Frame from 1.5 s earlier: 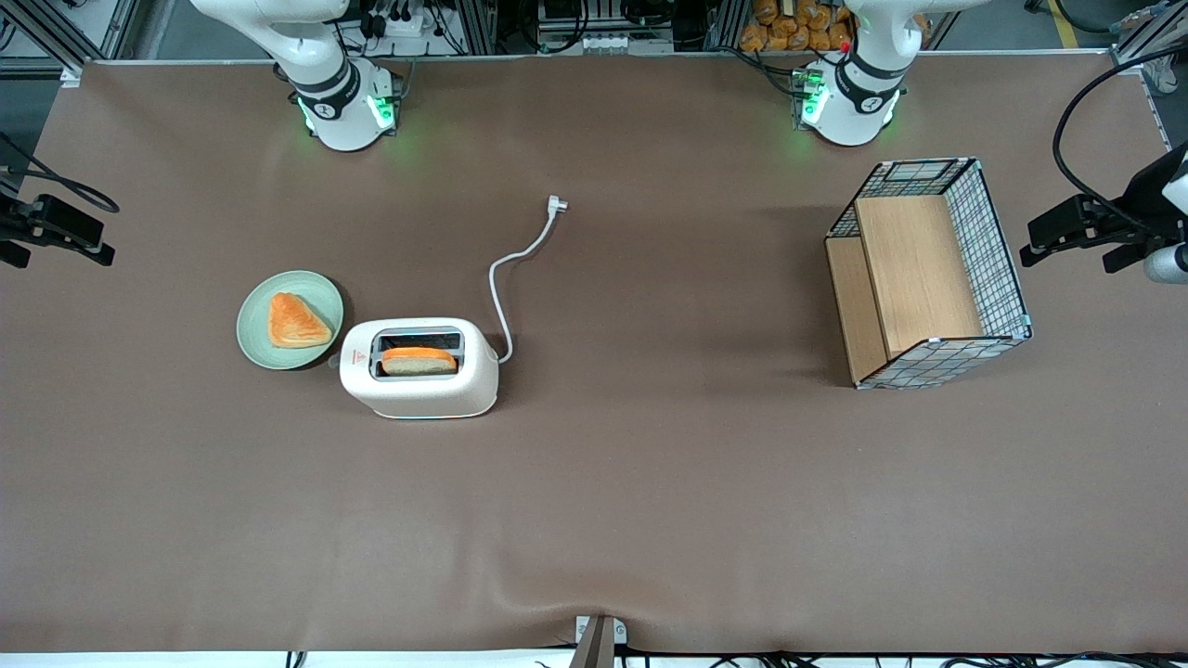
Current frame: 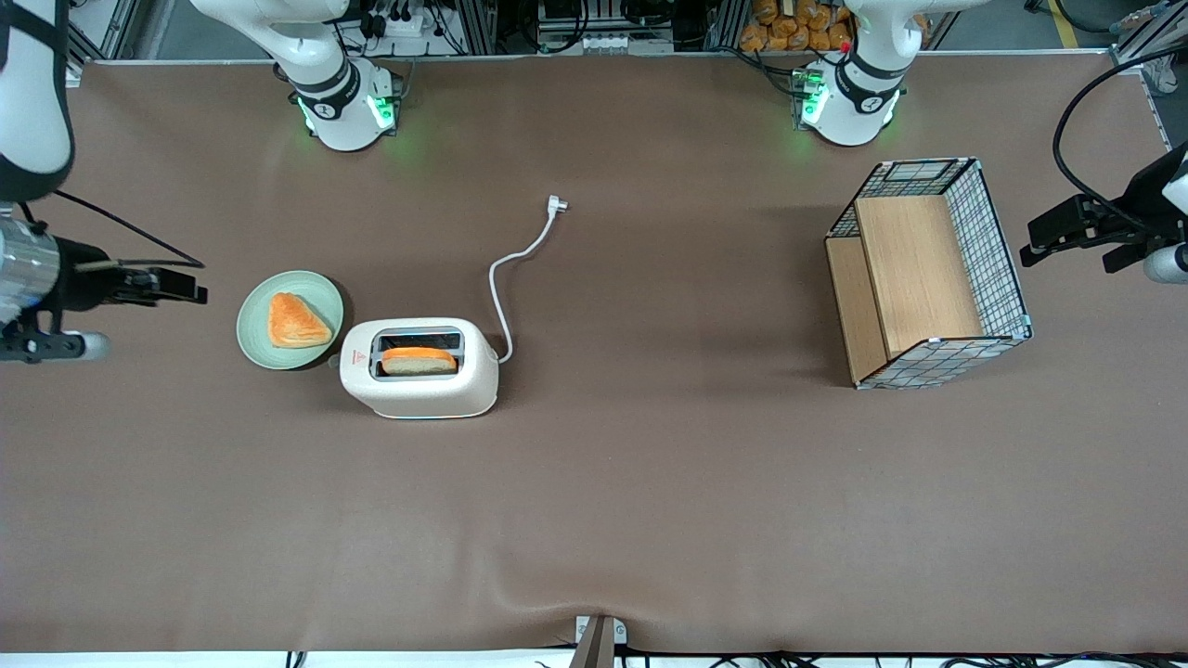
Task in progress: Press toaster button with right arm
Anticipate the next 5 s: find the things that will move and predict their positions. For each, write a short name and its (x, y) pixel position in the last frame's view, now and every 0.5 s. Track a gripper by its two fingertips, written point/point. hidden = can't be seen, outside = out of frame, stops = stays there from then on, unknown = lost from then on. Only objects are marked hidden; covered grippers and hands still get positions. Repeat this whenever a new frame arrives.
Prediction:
gripper: (155, 298)/(204, 295) (228, 313)/(232, 313) (272, 336)/(272, 336) (300, 345)/(301, 345) (317, 351)/(317, 351) (324, 356)/(324, 356) (331, 357)/(331, 357) (333, 361)/(334, 361) (336, 362)/(336, 362) (341, 366)/(341, 366) (344, 368)/(344, 368)

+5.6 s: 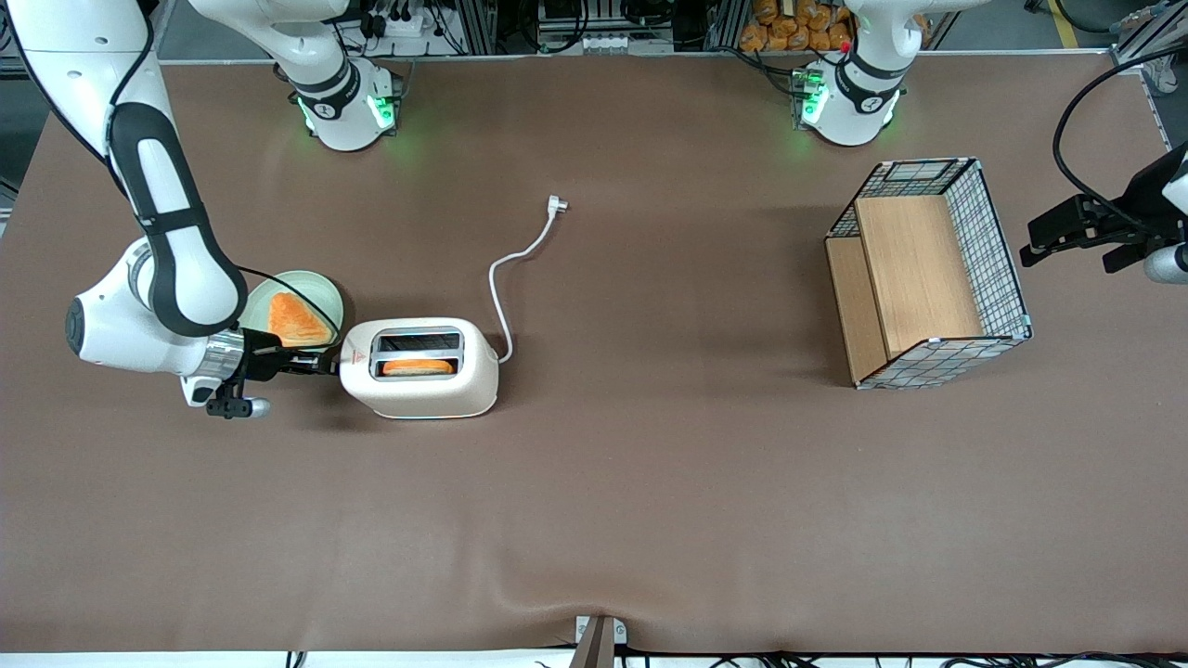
gripper: (345, 370)/(345, 370) (345, 370)/(345, 370) (345, 370)/(345, 370) (345, 370)/(345, 370) (345, 370)/(345, 369) (345, 370)/(345, 370) (343, 369)/(344, 369) (334, 373)/(334, 373) (316, 369)/(317, 369) (224, 363)/(253, 358) (102, 340)/(171, 326)

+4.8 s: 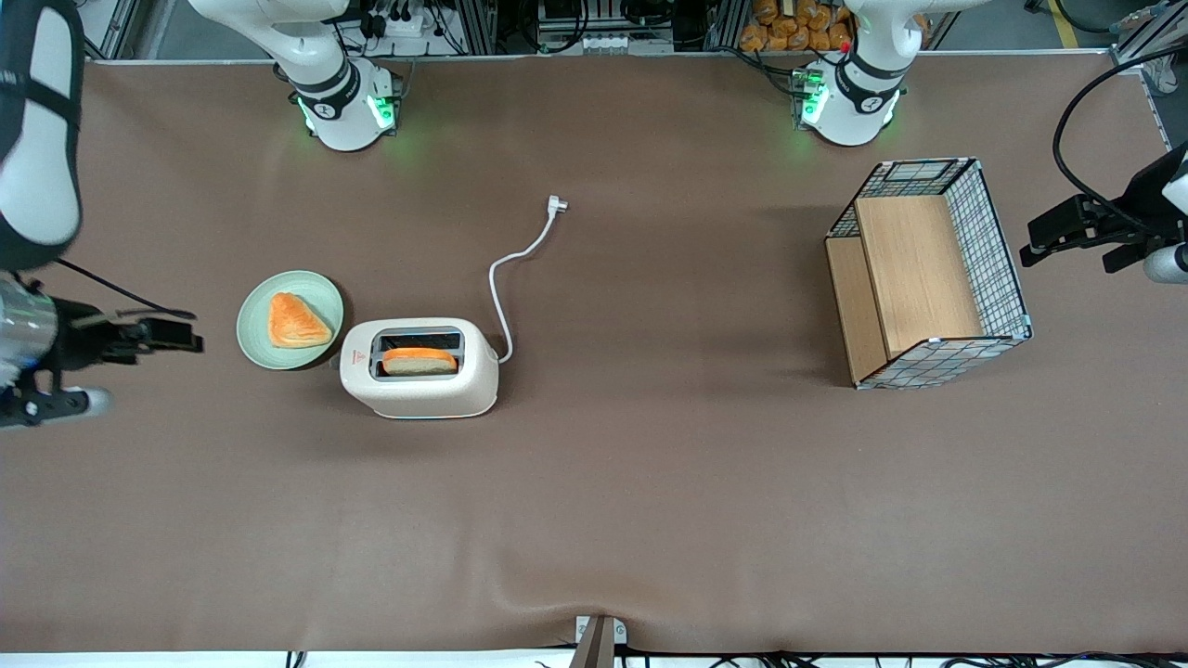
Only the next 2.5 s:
gripper: (141, 356)/(200, 345) (57, 310)/(131, 300) (30, 236)/(103, 228) stops

